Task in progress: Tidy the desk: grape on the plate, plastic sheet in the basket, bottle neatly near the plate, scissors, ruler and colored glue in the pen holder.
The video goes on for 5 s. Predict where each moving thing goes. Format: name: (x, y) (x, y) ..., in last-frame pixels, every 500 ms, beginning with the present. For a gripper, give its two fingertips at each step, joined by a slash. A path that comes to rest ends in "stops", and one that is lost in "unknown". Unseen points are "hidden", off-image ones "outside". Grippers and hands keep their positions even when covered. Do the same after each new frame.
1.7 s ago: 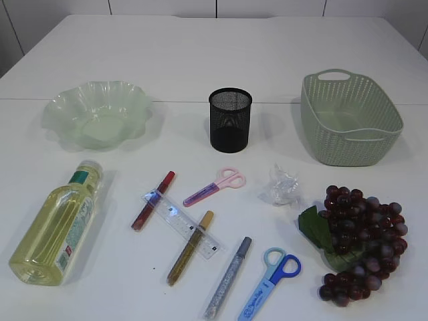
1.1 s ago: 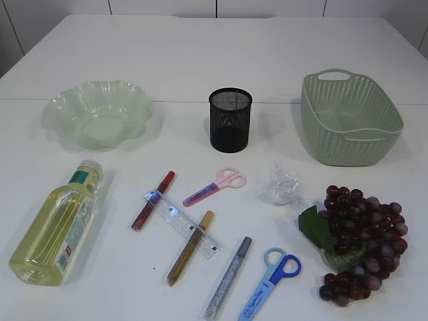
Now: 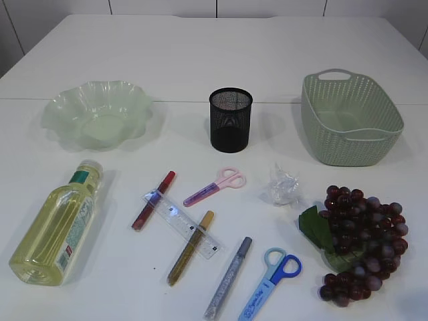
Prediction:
bunch of dark red grapes with leaves: (358, 242) (358, 242) (358, 242) (358, 242) (358, 242) (358, 242) (356, 241) (351, 238) (347, 238) (344, 235) (341, 231)
robot's right gripper: outside outside (406, 205)/outside (388, 220)/(418, 207) (384, 219)/(407, 198) (373, 226)/(395, 206) (368, 228)/(389, 208) (358, 233)/(381, 216) (357, 231)/(368, 225) (348, 224)/(358, 221) (348, 219)/(358, 218)

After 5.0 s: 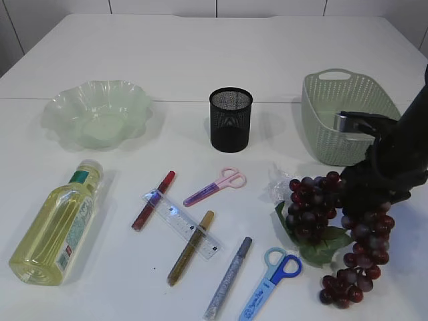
bunch of dark red grapes with leaves: (341, 231) (345, 186) (348, 142) (343, 106) (325, 84) (274, 70) (246, 63) (237, 64) (235, 53) (231, 37) (226, 20)
robot's left gripper: outside outside outside outside outside (4, 208)/(16, 226) (61, 138)/(74, 151) (173, 116)/(192, 130) (234, 110)/(259, 120) (236, 86)/(263, 93) (238, 57)/(268, 59)
robot's right gripper: (348, 219)/(358, 218) (350, 198)/(360, 197) (360, 140)/(370, 139) (351, 88)/(362, 88) (336, 70)/(345, 71) (284, 52)/(293, 52) (260, 30)/(268, 32) (247, 30)/(256, 32) (247, 25)/(256, 27) outside outside

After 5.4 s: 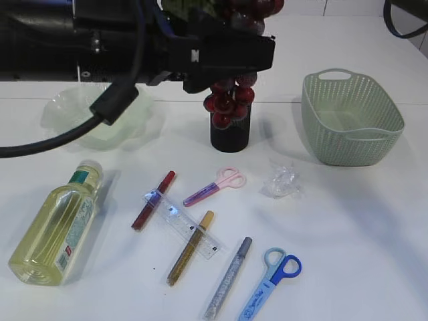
bunch of dark red grapes with leaves: (220, 13) (219, 9) (223, 8) (224, 5) (218, 4) (220, 3) (220, 3) (219, 3) (220, 14) (227, 37) (233, 60)
robot's left gripper: (238, 48)/(268, 52) (248, 33)/(279, 35) (246, 13)/(279, 13) (250, 20)/(282, 21) (259, 20)/(271, 21) (263, 13)/(271, 13) (264, 12)/(271, 12) stops

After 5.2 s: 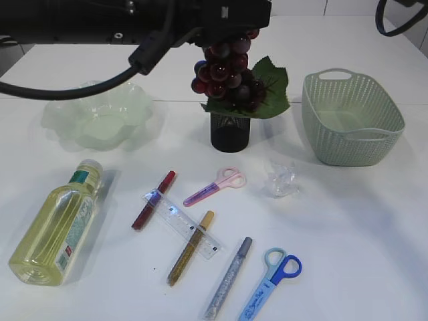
bunch of dark red grapes with leaves: (235, 67) (228, 66) (211, 67) (169, 75) (124, 104) (94, 92) (76, 75) (78, 77) (86, 95) (92, 105) (97, 108)
robot's left gripper: (261, 10)/(267, 10) (256, 10)/(262, 10) (238, 19)/(245, 19) (188, 33)/(194, 31) (140, 83)/(145, 83) (96, 62)/(102, 62) (77, 48)/(83, 48) (80, 42)/(85, 42) (88, 77)/(94, 77) (94, 81)/(100, 81) (98, 95)/(106, 96)
robot's right gripper: outside outside outside outside/(318, 0) (298, 22)/(326, 29) (308, 57)/(337, 61) (316, 79)/(345, 79) (317, 83)/(346, 83) (320, 87)/(349, 85) stops

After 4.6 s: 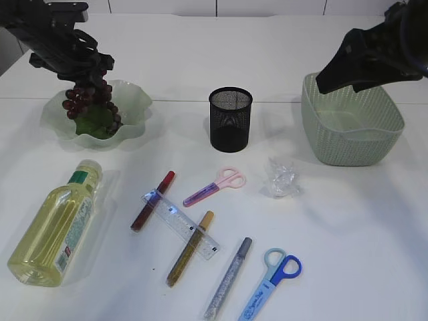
bunch of dark red grapes with leaves: (92, 105) (97, 108) (99, 110) (113, 108) stops
robot's left gripper: (95, 81)/(100, 81) (97, 95)/(107, 96) (89, 95)/(115, 96) (75, 62)/(102, 63) (49, 63)/(80, 63) (50, 59)/(79, 59) (2, 50)/(36, 49) outside outside outside outside
robot's right gripper: (321, 87)/(350, 86) (321, 87)/(350, 86) (321, 88)/(350, 86) (321, 88)/(350, 86) (321, 96)/(350, 94) (323, 109)/(351, 108) (324, 116)/(352, 116) (351, 129)/(387, 132) (367, 170)/(403, 172) (324, 179)/(360, 173) (277, 162)/(309, 159)

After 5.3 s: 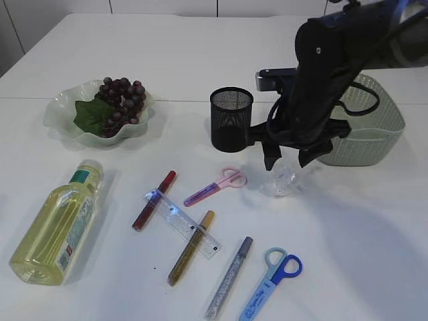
crumpled clear plastic sheet: (282, 180) (284, 179) (285, 179) (286, 178) (286, 177) (288, 179) (289, 180) (291, 176) (294, 171) (289, 152) (279, 126)
robot's right gripper: (267, 165)/(297, 162) (269, 185)/(298, 181) (269, 172)/(297, 167) (267, 173)/(296, 168) (268, 177)/(296, 172) (269, 178)/(296, 173) (270, 179)/(296, 174) (280, 178)/(289, 176) (285, 170)/(290, 169) (282, 159)/(287, 158) (266, 106)/(271, 106)

